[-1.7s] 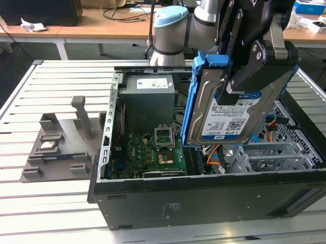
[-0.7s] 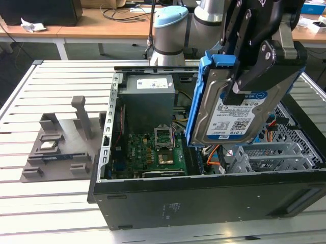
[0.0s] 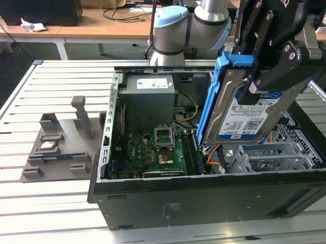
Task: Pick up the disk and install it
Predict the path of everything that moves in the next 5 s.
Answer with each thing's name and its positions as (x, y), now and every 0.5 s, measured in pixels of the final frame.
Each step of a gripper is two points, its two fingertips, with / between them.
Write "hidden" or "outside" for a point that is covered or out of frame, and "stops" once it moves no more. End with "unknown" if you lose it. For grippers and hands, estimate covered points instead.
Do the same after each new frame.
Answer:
hard disk in blue caddy: (256, 101) (269, 100) (279, 100) (292, 100) (302, 100) (311, 100) (315, 100) (321, 100) (324, 101) (325, 103) (319, 108)
gripper: (244, 87)/(251, 102) (257, 87)/(264, 102) (270, 87)/(278, 101) (281, 87)/(290, 101) (290, 87)/(300, 101) (299, 87)/(309, 101) (304, 87)/(314, 101) (309, 87)/(319, 101) (314, 87)/(325, 101) (315, 90)/(325, 103) (311, 95)/(322, 109)

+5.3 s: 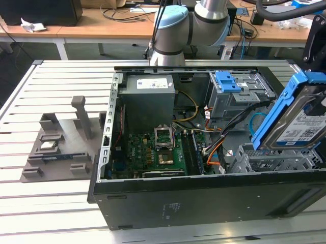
hard disk in blue caddy: (315, 111) (311, 112) (310, 112) (310, 112) (309, 112) (307, 114) (303, 117) (299, 117) (298, 119) (295, 122) (293, 125)
gripper: (308, 99)/(317, 112) (304, 97)/(313, 110) (302, 99)/(311, 112) (302, 99)/(311, 112) (302, 99)/(311, 112) (300, 102)/(309, 115) (296, 105)/(305, 118) (293, 104)/(301, 116) (291, 106)/(299, 119) (289, 108)/(297, 121) (287, 111)/(295, 124)

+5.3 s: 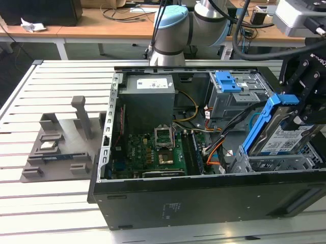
hard disk in blue caddy: (291, 127) (289, 129) (288, 131) (287, 132) (276, 147) (264, 162) stops
gripper: (285, 114)/(293, 126) (283, 117)/(290, 129) (282, 119)/(289, 131) (281, 120)/(289, 132) (281, 120)/(289, 132) (281, 118)/(290, 134) (282, 122)/(287, 130) (285, 126)/(285, 126) (285, 126)/(285, 126) (285, 126)/(285, 126) (283, 123)/(287, 130)

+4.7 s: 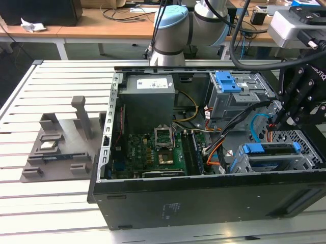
gripper: (284, 125)/(285, 127) (282, 122)/(287, 131) (284, 119)/(291, 131) (292, 116)/(299, 127) (290, 111)/(297, 121) (286, 109)/(292, 118) (284, 108)/(290, 118) (282, 113)/(288, 122) (282, 114)/(288, 123) (283, 116)/(287, 122) (285, 118)/(286, 120)

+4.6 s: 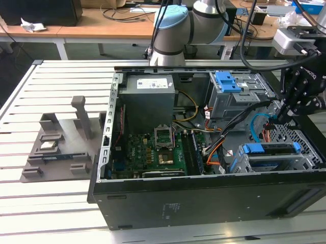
power cable with black connector: (275, 124) (274, 125) (274, 128) (276, 132) (278, 137) (280, 141) stops
gripper: (284, 117)/(286, 121) (285, 118)/(286, 120) (284, 121)/(285, 123) (287, 128)/(289, 131) (291, 136)/(293, 138) (290, 139)/(291, 141) (288, 139)/(290, 141) (287, 139)/(289, 142) stops

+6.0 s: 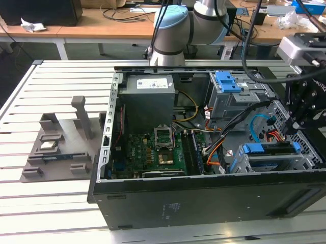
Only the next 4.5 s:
gripper: (288, 133)/(291, 138) (294, 124)/(294, 124) (295, 122)/(296, 122) (295, 122)/(296, 122) (293, 118)/(299, 126) (291, 116)/(299, 128) (283, 116)/(292, 128) (277, 118)/(285, 130) (275, 117)/(282, 129) (273, 117)/(281, 130)

